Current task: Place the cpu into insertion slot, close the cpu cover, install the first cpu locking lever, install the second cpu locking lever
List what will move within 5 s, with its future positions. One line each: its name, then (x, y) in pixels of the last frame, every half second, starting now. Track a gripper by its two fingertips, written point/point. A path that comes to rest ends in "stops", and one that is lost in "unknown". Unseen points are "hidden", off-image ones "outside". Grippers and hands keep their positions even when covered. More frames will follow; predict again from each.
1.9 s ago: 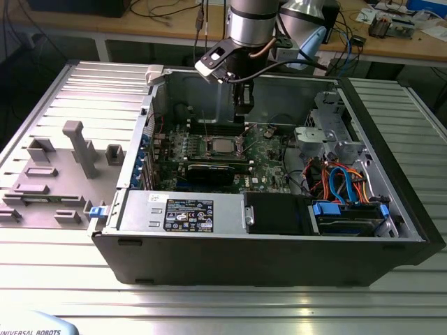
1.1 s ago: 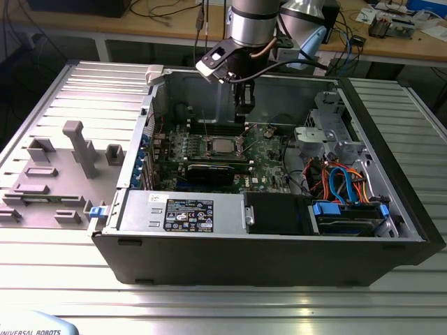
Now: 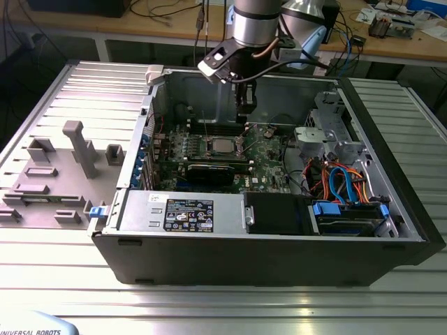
gripper: (241, 122)/(241, 122) (241, 122)/(241, 122) (242, 122)/(242, 122) (243, 123)/(243, 122) (243, 123)/(243, 122) (244, 123)/(244, 122) (245, 123)/(245, 123) (247, 123)/(247, 123) (248, 123)/(248, 123) stops

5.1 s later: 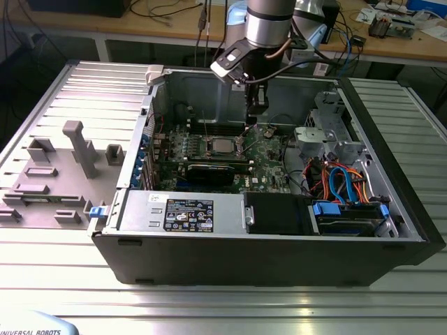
gripper: (251, 123)/(251, 123) (252, 123)/(252, 123) (253, 123)/(253, 123) (254, 123)/(254, 123) (255, 123)/(255, 123) (256, 123)/(256, 123) (257, 123)/(257, 123) (259, 123)/(259, 123) stops

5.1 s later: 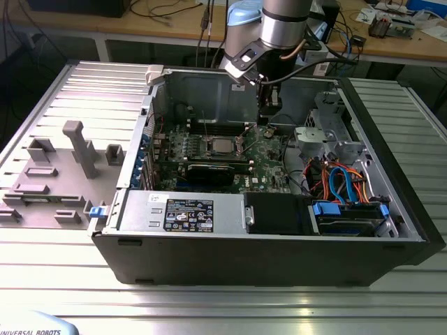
gripper: (262, 123)/(262, 123) (263, 123)/(262, 123) (267, 125)/(267, 125) (269, 128)/(269, 128) (269, 133)/(269, 132) (268, 134)/(267, 134) (265, 134)/(265, 134) stops

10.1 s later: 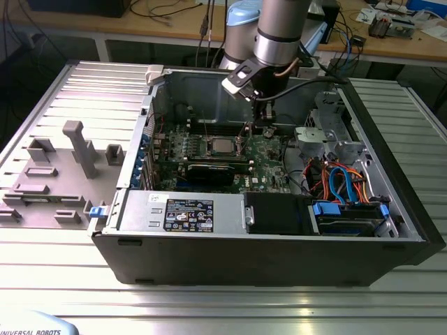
metal CPU socket cover: (243, 137) (243, 137) (243, 137) (242, 137) (242, 137) (242, 136) (241, 136) (240, 136) (240, 136) (239, 136) (233, 139)
gripper: (257, 133)/(257, 133) (257, 133)/(257, 133) (256, 133)/(256, 133) (255, 133)/(255, 133) (255, 133)/(255, 133) (254, 133)/(254, 133) (253, 133)/(253, 133) (252, 133)/(252, 133) (251, 133)/(251, 133) stops

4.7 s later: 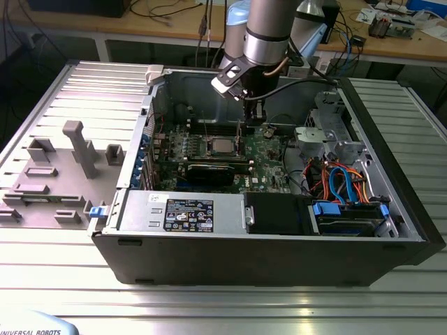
metal CPU socket cover: (238, 136) (229, 142) (224, 145) stops
gripper: (249, 133)/(248, 133) (247, 133)/(247, 133) (246, 134)/(246, 134) (241, 135)/(241, 135) (236, 136)/(236, 136) (231, 136)/(231, 136) (223, 138)/(223, 138) (218, 141)/(218, 141) (215, 143)/(215, 142) stops

